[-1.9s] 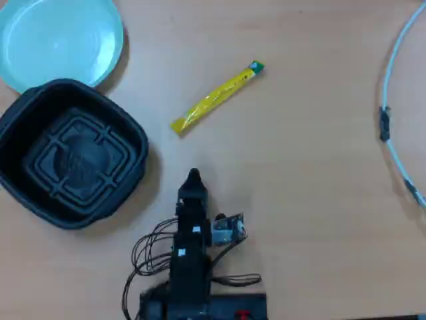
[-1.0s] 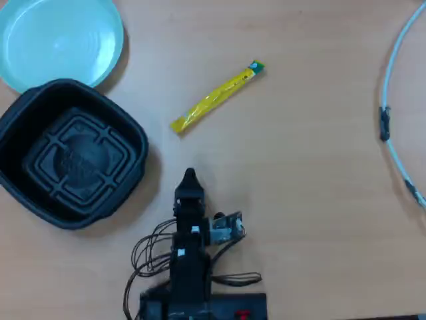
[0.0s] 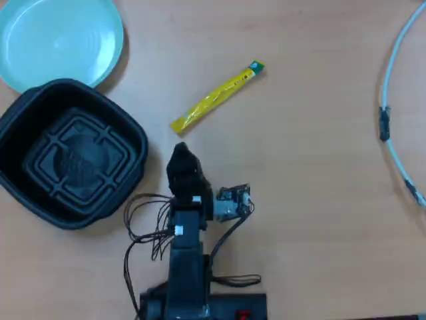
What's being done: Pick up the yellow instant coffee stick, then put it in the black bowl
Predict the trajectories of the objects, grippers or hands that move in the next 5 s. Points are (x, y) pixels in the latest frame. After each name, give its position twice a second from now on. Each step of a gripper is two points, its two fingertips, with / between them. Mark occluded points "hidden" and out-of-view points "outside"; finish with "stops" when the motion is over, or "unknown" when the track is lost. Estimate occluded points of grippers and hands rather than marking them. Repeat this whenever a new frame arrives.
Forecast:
yellow instant coffee stick: (217, 97) (217, 97) (217, 97) (217, 97) (217, 97) (217, 97) (217, 97) (218, 98) (218, 101) (211, 112) (193, 117)
gripper: (180, 147)/(190, 170) (186, 111)/(195, 130) (191, 98)/(198, 114) (188, 86)/(202, 116) (184, 78)/(207, 109) (184, 90)/(210, 115) (191, 79)/(218, 104) (192, 77)/(218, 102) (210, 104)/(211, 105) (206, 118)/(206, 118) (197, 111)/(197, 112)

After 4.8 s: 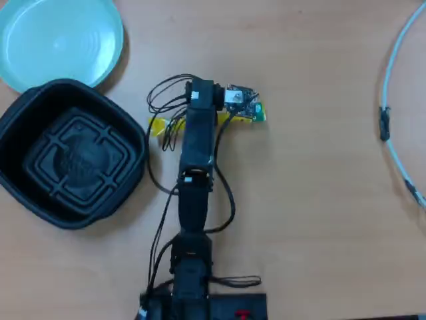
yellow instant coffee stick: (207, 119) (171, 115) (136, 112) (77, 144) (57, 157) stops
gripper: (199, 120)/(199, 121) (192, 105)/(192, 106) (132, 113)/(132, 114) (63, 145)/(63, 145) (43, 150)/(43, 151) (44, 152)/(44, 152) (27, 133)/(47, 155) (48, 140)/(73, 163) (83, 107)/(104, 138) (151, 130)/(164, 162) (179, 169)/(183, 200)

